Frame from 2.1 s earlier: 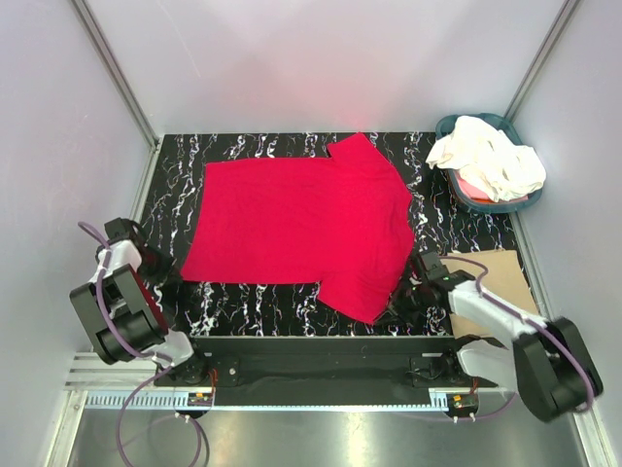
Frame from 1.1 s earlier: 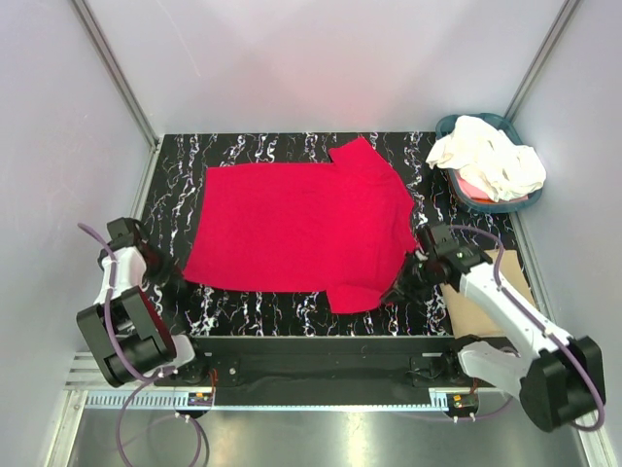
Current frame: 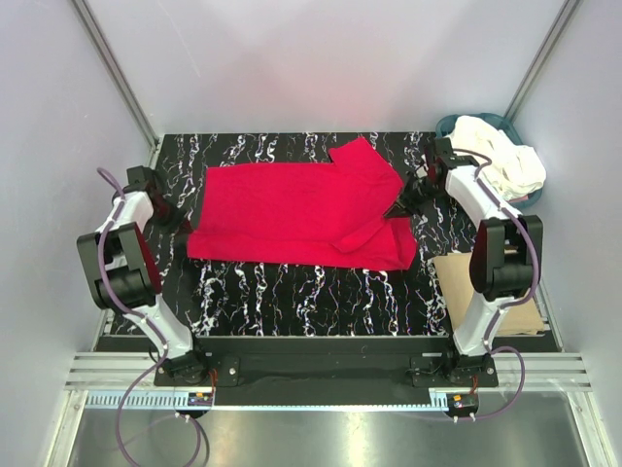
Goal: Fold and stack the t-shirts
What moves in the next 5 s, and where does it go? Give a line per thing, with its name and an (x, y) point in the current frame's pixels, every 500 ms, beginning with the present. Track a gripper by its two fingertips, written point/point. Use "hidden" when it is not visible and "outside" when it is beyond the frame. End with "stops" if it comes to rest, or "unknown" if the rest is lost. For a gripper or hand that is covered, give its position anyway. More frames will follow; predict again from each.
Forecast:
robot's left gripper: (191, 230)/(191, 230) (192, 221)/(192, 221) (193, 221)/(193, 221) (190, 224)/(190, 224) (191, 223)/(191, 223) (191, 222)/(191, 222) (192, 219)/(192, 219) (194, 222)/(197, 219) (197, 213)/(209, 203) (210, 229)/(218, 222) (209, 230)/(216, 223)
robot's right gripper: (385, 217)/(385, 217) (385, 206)/(385, 206) (387, 205)/(387, 205) (391, 207)/(391, 207) (390, 204)/(390, 204) (390, 205)/(390, 205) (392, 205)/(392, 205) (392, 206)/(392, 206) (391, 202)/(391, 202) (400, 211)/(413, 220) (400, 232)/(412, 241)

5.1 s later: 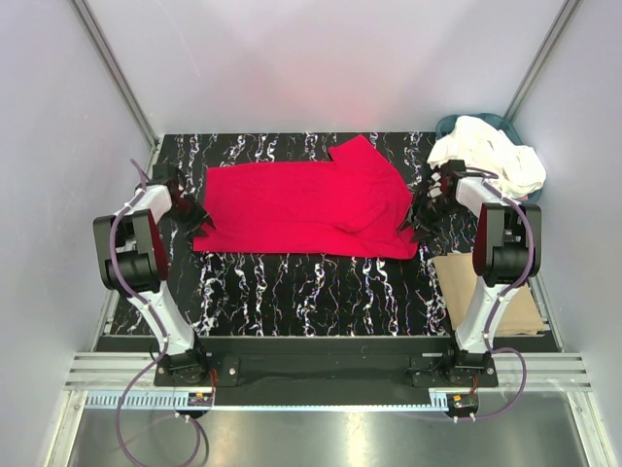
red t-shirt: (308, 204) (308, 205) (307, 215) (307, 220) stops
robot's left gripper: (207, 234)/(213, 228) (203, 243)/(209, 236) (195, 258)/(203, 250) (193, 229)/(200, 222) (202, 236)/(208, 229) (201, 238)/(206, 232) (203, 236)/(203, 236) (205, 235)/(205, 235) (200, 236)/(205, 230) (195, 236)/(201, 229) (194, 237)/(200, 230)
robot's right gripper: (398, 232)/(410, 240) (399, 248)/(403, 251) (404, 266)/(406, 267) (402, 217)/(411, 224) (390, 217)/(399, 225) (387, 220)/(397, 229) (383, 211)/(393, 220) (386, 217)/(393, 223) (384, 218)/(390, 222) stops

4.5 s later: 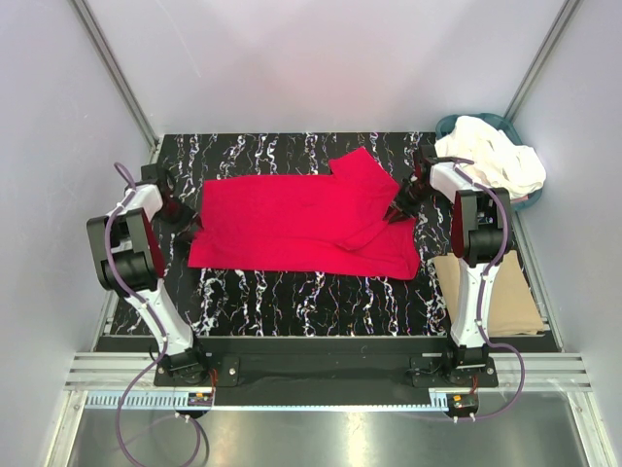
robot's left gripper: (195, 236)/(201, 229) (194, 237)/(200, 230) (196, 234)/(196, 234) (195, 231)/(195, 231) (194, 229)/(194, 229) (194, 230)/(194, 230) (193, 233)/(193, 233) (195, 229)/(195, 229) (193, 227)/(196, 225) (203, 223)/(210, 217) (226, 246)/(232, 241)
robot's right gripper: (384, 220)/(388, 223) (385, 220)/(387, 222) (385, 220)/(385, 220) (386, 212)/(386, 212) (387, 204)/(387, 204) (390, 207)/(390, 207) (396, 207)/(396, 207) (394, 212)/(394, 212) (394, 210)/(395, 210) (397, 223)/(409, 230) (399, 255)/(412, 261)

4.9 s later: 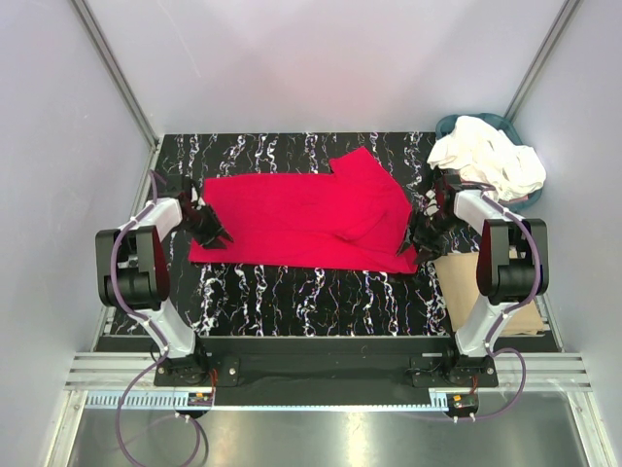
robot's left gripper: (226, 246)/(232, 241) (222, 251)/(227, 247) (222, 253)/(226, 249) (220, 254)/(225, 250) (211, 244)/(218, 238) (216, 251)/(219, 249) (216, 253)/(220, 249) (216, 250)/(221, 246) (224, 250)/(228, 247) stops
robot's right gripper: (398, 255)/(413, 262) (400, 258)/(407, 261) (411, 259)/(411, 259) (411, 264)/(413, 265) (394, 225)/(404, 230) (358, 245)/(358, 245) (353, 239)/(353, 239) (352, 222)/(352, 223) (354, 236)/(356, 237) (342, 206)/(348, 209) (363, 228)/(369, 230)

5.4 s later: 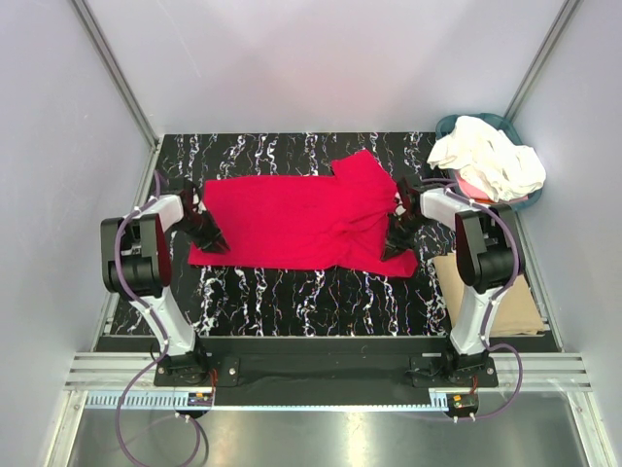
robot's left gripper: (223, 252)/(228, 248) (219, 257)/(224, 253) (225, 249)/(231, 246) (226, 249)/(231, 245) (227, 250)/(232, 246) (227, 250)/(232, 246) (226, 251)/(236, 244) (297, 220)/(305, 217) (326, 222)/(334, 218) (339, 225)/(346, 222) (339, 224)/(339, 224)
robot's right gripper: (384, 260)/(384, 260) (398, 257)/(401, 259) (369, 243)/(369, 243) (365, 243)/(365, 243) (365, 246)/(365, 246) (359, 244)/(359, 244) (351, 206)/(351, 206) (374, 209)/(380, 211) (385, 205)/(390, 207) (389, 206)/(394, 208) (382, 211)/(391, 215)

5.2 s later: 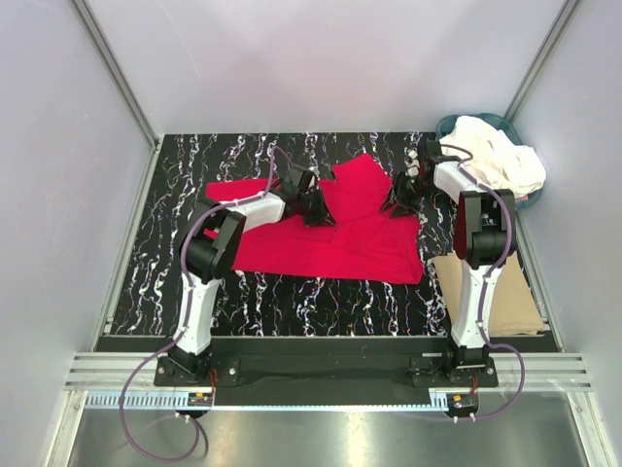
robot's left gripper: (334, 223)/(334, 223) (329, 221)/(336, 218) (341, 229)/(347, 226) (344, 228)/(344, 228) (339, 221)/(339, 221) (324, 225)/(329, 224) (262, 234)/(269, 232) (225, 251)/(231, 248) (216, 262)/(222, 258) (204, 274)/(210, 269) (193, 238)/(205, 228)
robot's right gripper: (381, 212)/(390, 216) (381, 214)/(386, 217) (382, 215)/(384, 216) (385, 216)/(385, 216) (390, 213)/(390, 213) (390, 211)/(395, 213) (394, 224)/(405, 229) (402, 269)/(402, 269) (412, 278)/(412, 278) (411, 279)/(411, 280) (399, 202)/(412, 209)

